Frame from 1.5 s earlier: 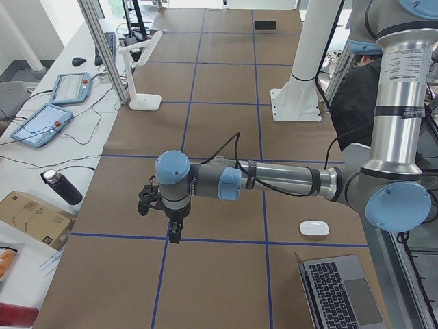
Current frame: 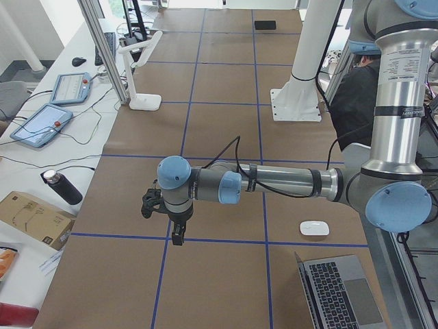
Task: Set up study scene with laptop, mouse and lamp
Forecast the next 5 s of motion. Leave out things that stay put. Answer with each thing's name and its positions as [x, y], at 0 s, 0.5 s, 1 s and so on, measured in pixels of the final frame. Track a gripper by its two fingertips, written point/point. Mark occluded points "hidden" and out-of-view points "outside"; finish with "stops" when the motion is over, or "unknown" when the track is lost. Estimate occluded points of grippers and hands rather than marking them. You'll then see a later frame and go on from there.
grey laptop: [337, 295] [337, 295] [337, 295] [337, 295] [337, 295] [337, 295] [337, 295] [337, 295] [337, 295] [334, 295] [325, 298]
robot's left gripper: [181, 241]/[186, 216] [182, 242]/[187, 218] [186, 247]/[187, 222] [203, 258]/[196, 233] [245, 280]/[224, 259] [290, 290]/[260, 279] [311, 301]/[280, 298] [320, 303]/[290, 304] [325, 304]/[300, 305] [310, 305]/[308, 305] [301, 293]/[299, 293]

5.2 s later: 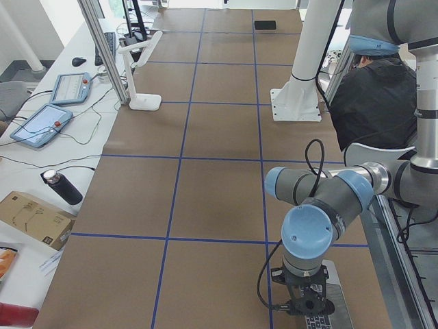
grey laptop: [322, 299] [276, 254] [231, 209] [220, 168] [221, 130] [225, 123] [228, 116] [225, 116] [221, 116] [217, 117] [210, 122]
robot's left gripper: [298, 285]/[296, 285] [255, 245]/[253, 244] [200, 160]/[199, 160] [193, 110]/[192, 110] [205, 94]/[204, 94] [216, 86]/[215, 87] [214, 89]/[213, 89] [214, 90]/[213, 90] [207, 92]/[206, 92] [198, 96]/[197, 96] [191, 99]/[190, 99]

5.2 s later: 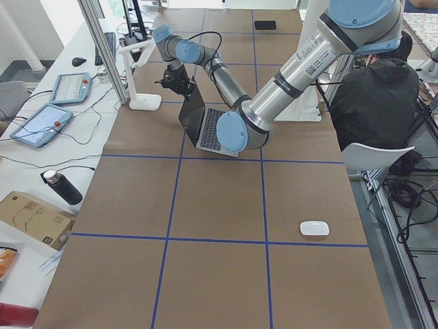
robot's left gripper: [189, 101]/[188, 101] [187, 104]/[186, 104] [186, 105]/[185, 105] [186, 105]/[185, 105] [185, 105]/[184, 105] [185, 105]/[184, 105] [186, 106]/[183, 107] [192, 103]/[175, 105] [193, 99]/[175, 99] [188, 103]/[171, 98] [187, 111]/[175, 101]

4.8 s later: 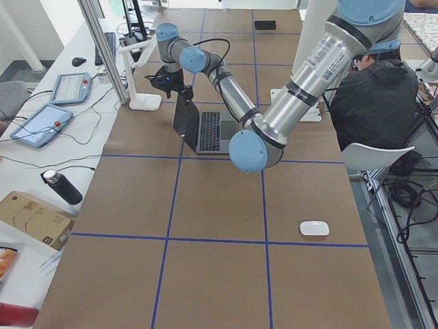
robot's left gripper: [187, 108]/[172, 100] [185, 115]/[176, 103] [186, 118]/[180, 105] [191, 121]/[187, 107] [197, 121]/[195, 106] [198, 120]/[196, 104] stops
robot's right gripper: [222, 3]/[224, 1] [230, 7]/[231, 5] [241, 12]/[239, 11] [250, 18]/[245, 18] [254, 21]/[249, 21] [257, 22]/[252, 23] [261, 23]/[256, 24] [263, 23]/[259, 24] [264, 24]/[261, 25] [262, 26]/[262, 26] [258, 24]/[258, 24]

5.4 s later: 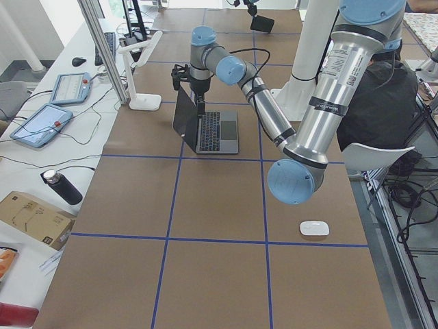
black mouse pad: [262, 24] [254, 17] [246, 15] [241, 19] [237, 26] [233, 44] [229, 55] [226, 64] [222, 74] [221, 80] [221, 85]
robot's left gripper: [199, 118]/[197, 103] [199, 120]/[197, 105] [204, 135]/[204, 120] [213, 159]/[216, 143] [218, 170]/[220, 154] [218, 172]/[220, 156] [217, 173]/[220, 157] [217, 175]/[219, 158] [213, 181]/[216, 164] stops
robot's right gripper: [256, 18]/[256, 18] [250, 12]/[250, 12] [240, 9]/[240, 9] [235, 13]/[235, 13] [230, 26]/[230, 26] [228, 42]/[228, 42] [227, 55]/[227, 55] [220, 66]/[220, 66] [214, 72]/[214, 72] [211, 78]/[211, 78] [211, 83]/[211, 83]

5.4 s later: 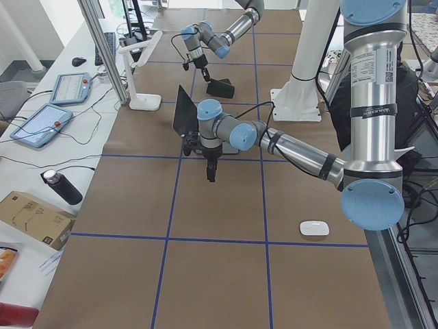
robot's left gripper: [212, 181]/[215, 164] [212, 181]/[215, 164] [212, 181]/[215, 165] [212, 183]/[215, 166] [212, 184]/[214, 167] [212, 185]/[214, 168] [211, 188]/[213, 171] [210, 191]/[213, 174] [224, 207]/[225, 189] [250, 231]/[247, 210] [273, 237]/[269, 216]
robot's right gripper: [212, 87]/[212, 87] [213, 91]/[213, 91] [213, 93]/[213, 93] [212, 95]/[212, 95] [212, 96]/[212, 95] [209, 94]/[208, 89] [200, 89]/[200, 84] [194, 85]/[195, 80] [194, 71]/[197, 66] [199, 62]/[202, 57] [200, 61]/[203, 55]

